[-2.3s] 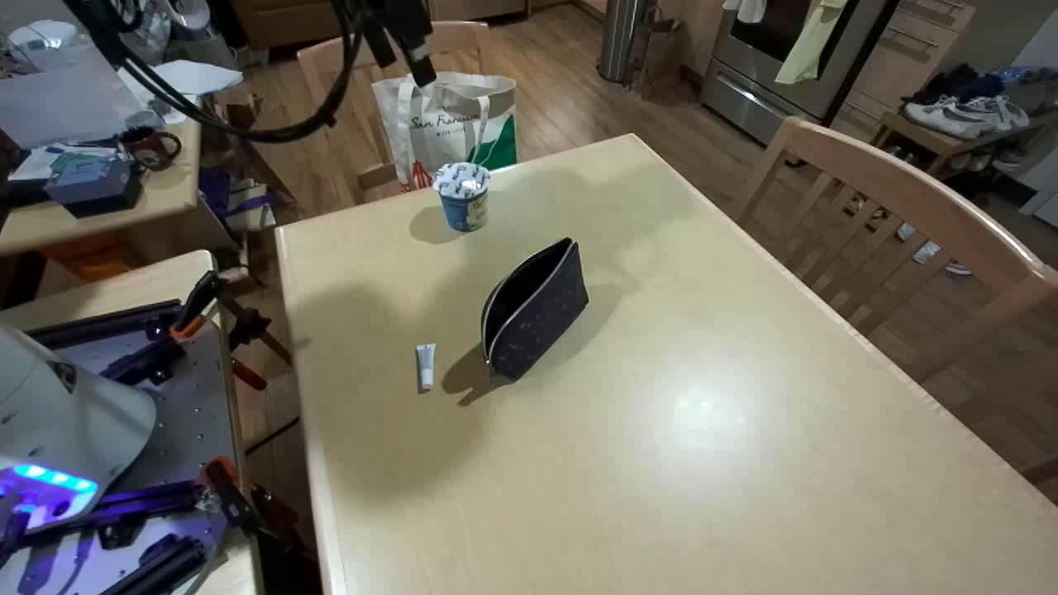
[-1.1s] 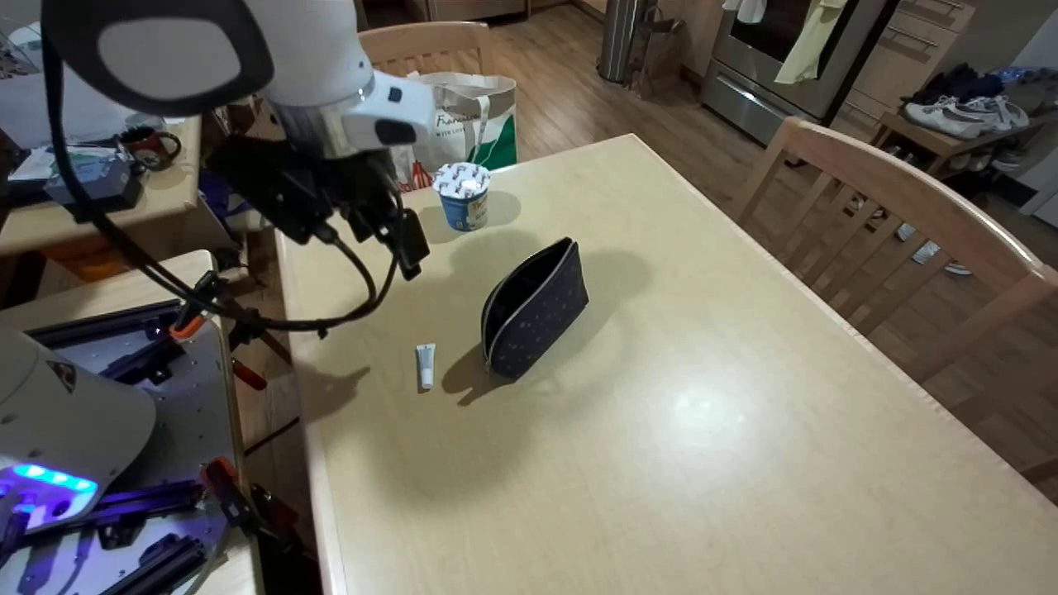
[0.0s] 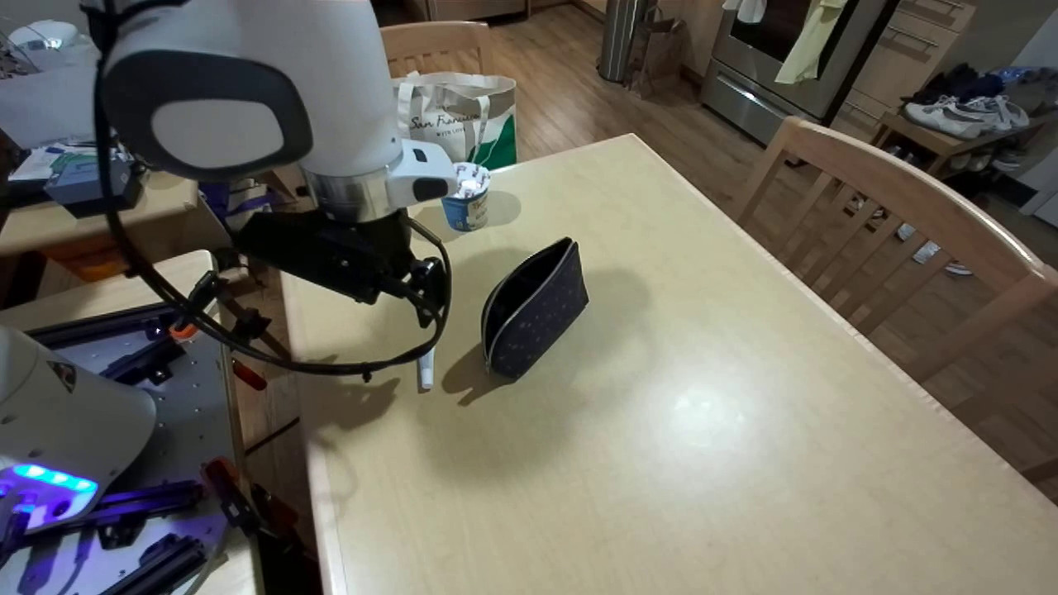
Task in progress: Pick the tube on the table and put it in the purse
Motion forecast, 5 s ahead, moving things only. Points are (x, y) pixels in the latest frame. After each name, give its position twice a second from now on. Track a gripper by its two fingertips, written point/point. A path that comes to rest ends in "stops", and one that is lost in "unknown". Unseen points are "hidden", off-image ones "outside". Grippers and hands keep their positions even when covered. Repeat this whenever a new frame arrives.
gripper: (424, 323)/(365, 300) (427, 328)/(369, 305) (428, 350)/(365, 337) (446, 353)/(383, 353) (438, 352)/(399, 356) (432, 354)/(415, 356) (428, 353)/(414, 355) (415, 309)/(414, 309) (421, 311)/(393, 309) (444, 350)/(395, 330) (450, 374)/(402, 345)

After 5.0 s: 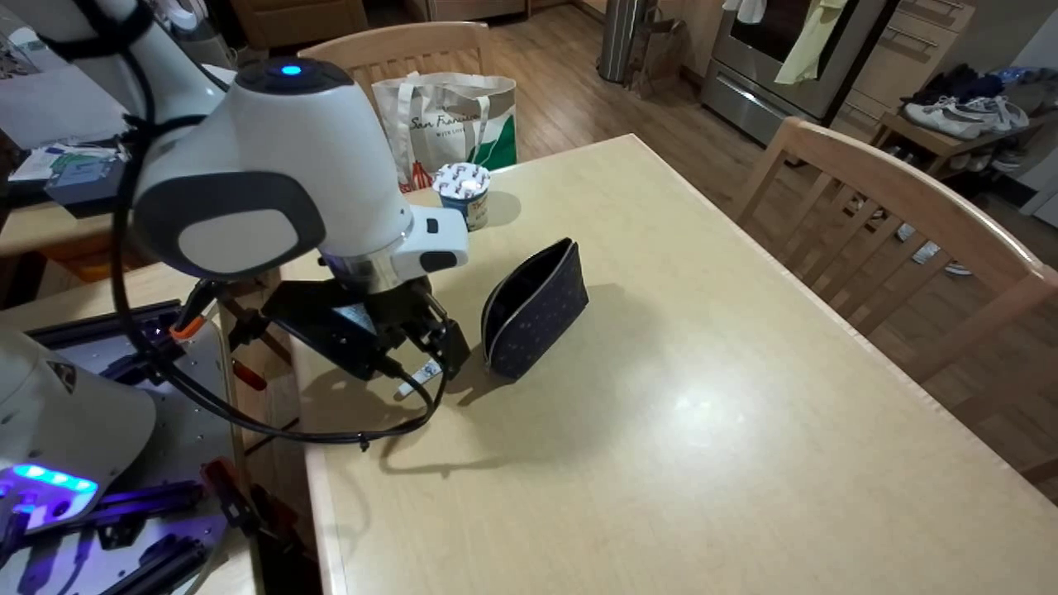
small white tube: (422, 375) (422, 375) (422, 375) (422, 376) (429, 367) (441, 311) (457, 268) (480, 277) (503, 285) (516, 292) (524, 297)
gripper: (450, 374)/(402, 345) (436, 405)/(392, 370) (439, 398)/(396, 370) (438, 395)/(416, 381) (432, 387)/(423, 382) (444, 346)/(433, 342) (449, 299)/(438, 297) (478, 286)/(467, 284) (508, 307)/(497, 303) (526, 322)/(516, 318) (522, 323)/(508, 318)

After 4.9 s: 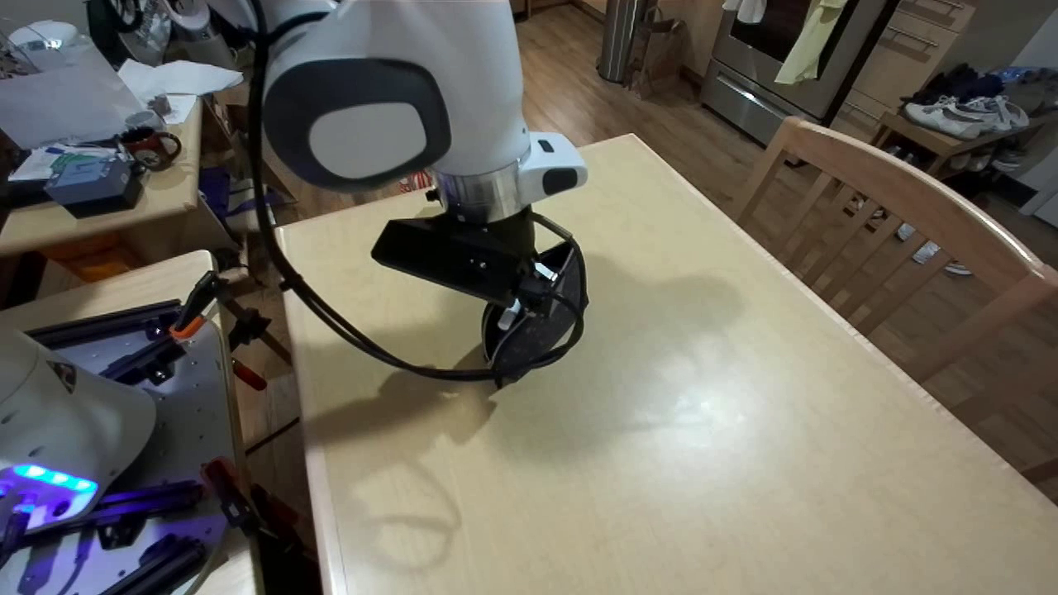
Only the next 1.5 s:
dark blue zippered purse: (534, 309) (528, 308) (517, 309) (512, 311)
gripper: (522, 323)/(510, 319) (531, 323)/(490, 310) (535, 293)/(469, 284) (506, 271)/(435, 264)

